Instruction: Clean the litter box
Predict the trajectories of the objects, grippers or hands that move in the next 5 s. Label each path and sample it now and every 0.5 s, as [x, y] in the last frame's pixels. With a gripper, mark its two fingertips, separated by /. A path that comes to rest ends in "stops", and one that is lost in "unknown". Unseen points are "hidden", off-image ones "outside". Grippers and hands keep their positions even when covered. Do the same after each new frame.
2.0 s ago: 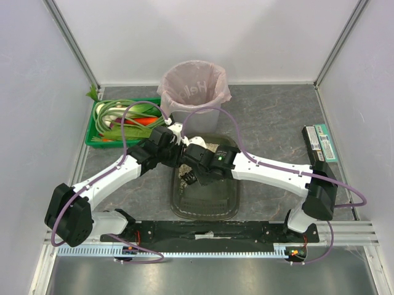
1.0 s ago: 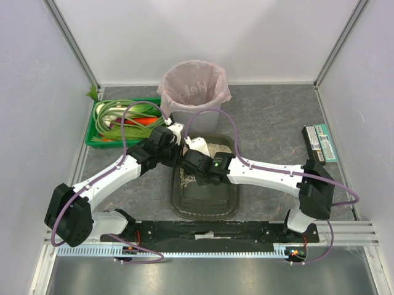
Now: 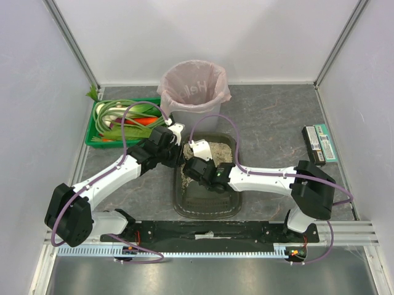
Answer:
black slotted litter scoop: [198, 168] [200, 167] [201, 168] [206, 168] [215, 170] [218, 167] stops
robot's left gripper: [179, 160]/[184, 162] [179, 161]/[184, 163] [172, 156]/[188, 162] [168, 150]/[185, 156] [164, 147]/[182, 152] [164, 147]/[182, 153] [165, 147]/[184, 154] stops
robot's right gripper: [202, 173]/[207, 171] [203, 175]/[208, 173] [205, 176]/[209, 174] [213, 177]/[218, 175] [223, 185]/[228, 183] [226, 184]/[231, 182] [226, 181]/[231, 179] stops

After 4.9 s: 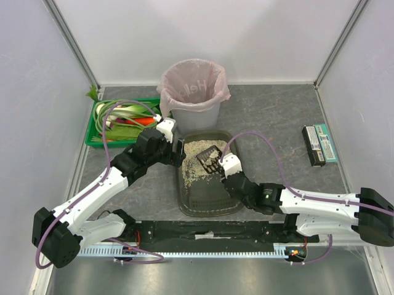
black slotted litter scoop: [216, 167] [215, 165] [212, 164] [212, 158] [217, 145] [217, 117] [216, 82] [209, 72] [206, 77] stops
robot's left gripper: [167, 148]/[185, 155] [167, 149]/[185, 155] [168, 149]/[185, 155] [166, 147]/[184, 153] [166, 146]/[184, 153] [166, 146]/[184, 153] [161, 142]/[180, 149] stops
robot's right gripper: [226, 181]/[230, 178] [225, 180]/[229, 177] [222, 181]/[226, 178] [225, 173]/[229, 169] [229, 160]/[234, 157] [230, 137]/[236, 133] [227, 94]/[232, 90] [217, 86]/[220, 81] [220, 88]/[221, 83] stops

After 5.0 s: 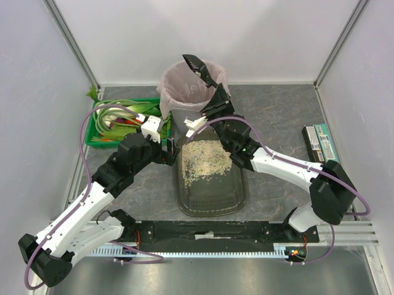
black slotted litter scoop: [205, 77] [204, 93] [206, 90] [209, 89] [210, 87] [216, 77] [235, 93] [237, 118] [229, 147] [228, 163] [219, 172]
robot's left gripper: [160, 142]/[179, 148] [160, 142]/[179, 148] [160, 142]/[179, 148] [160, 142]/[179, 148] [160, 142]/[179, 148] [160, 142]/[179, 148] [165, 141]/[183, 147] [169, 132]/[187, 137] [168, 133]/[187, 139] [171, 143]/[189, 149] [175, 151]/[190, 156]
robot's right gripper: [221, 87]/[219, 84] [218, 100]/[216, 97] [220, 99]/[218, 96] [222, 98]/[221, 96] [223, 97]/[221, 95] [229, 87]/[232, 83] [256, 104]/[263, 100] [247, 139]/[253, 136] [241, 161]/[246, 159] [235, 175]/[241, 174] [223, 183]/[228, 182]

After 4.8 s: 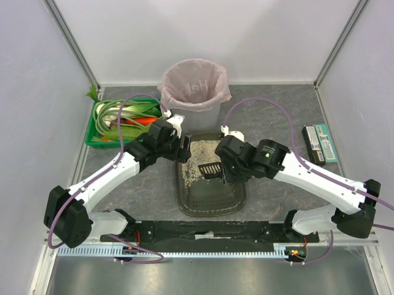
black slotted litter scoop: [219, 171] [217, 175] [216, 175] [220, 173] [221, 168] [221, 164] [222, 162] [222, 160] stops
robot's left gripper: [174, 150]/[190, 155] [176, 154]/[190, 159] [179, 157]/[192, 162] [179, 158]/[192, 163] [180, 160]/[191, 164] [181, 162]/[190, 165] [182, 162]/[189, 164] stops
robot's right gripper: [225, 181]/[230, 180] [221, 185]/[227, 185] [220, 184]/[225, 183] [224, 182]/[229, 181] [224, 179]/[230, 178] [224, 175]/[229, 174] [224, 171]/[229, 170] stops

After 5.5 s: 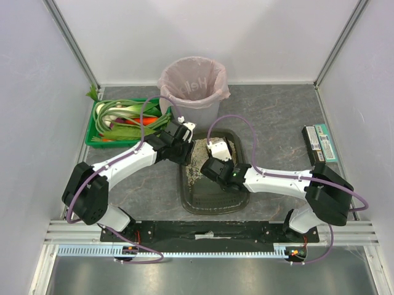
black slotted litter scoop: [222, 159] [219, 160] [219, 160] [219, 160] [220, 163] [220, 163] [219, 161] [219, 161] [217, 163] [215, 165] [217, 167]
robot's left gripper: [181, 159]/[190, 162] [178, 155]/[193, 161] [171, 147]/[188, 154] [151, 141]/[170, 145] [143, 142]/[161, 143] [144, 143]/[163, 144] [146, 144]/[164, 146] [148, 145]/[165, 146] stops
robot's right gripper: [225, 172]/[230, 170] [221, 173]/[226, 171] [222, 171]/[227, 170] [227, 176]/[231, 174] [229, 184]/[234, 182] [229, 180]/[234, 178] [225, 178]/[230, 176] [226, 179]/[230, 178] [224, 183]/[229, 180] stops

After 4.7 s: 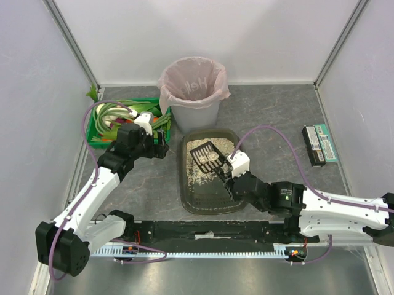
black slotted litter scoop: [215, 165] [219, 170] [222, 164] [223, 162] [221, 165] [218, 166] [219, 165] [221, 163] [222, 162] [221, 164] [220, 166]
robot's right gripper: [225, 184]/[229, 181] [229, 187]/[233, 184] [229, 182]/[233, 180] [232, 180]/[237, 178] [232, 182]/[236, 180] [229, 185]/[234, 183] [231, 182]/[236, 180] [232, 182]/[237, 179] [233, 181]/[237, 179] [230, 185]/[234, 182] [228, 186]/[232, 183]

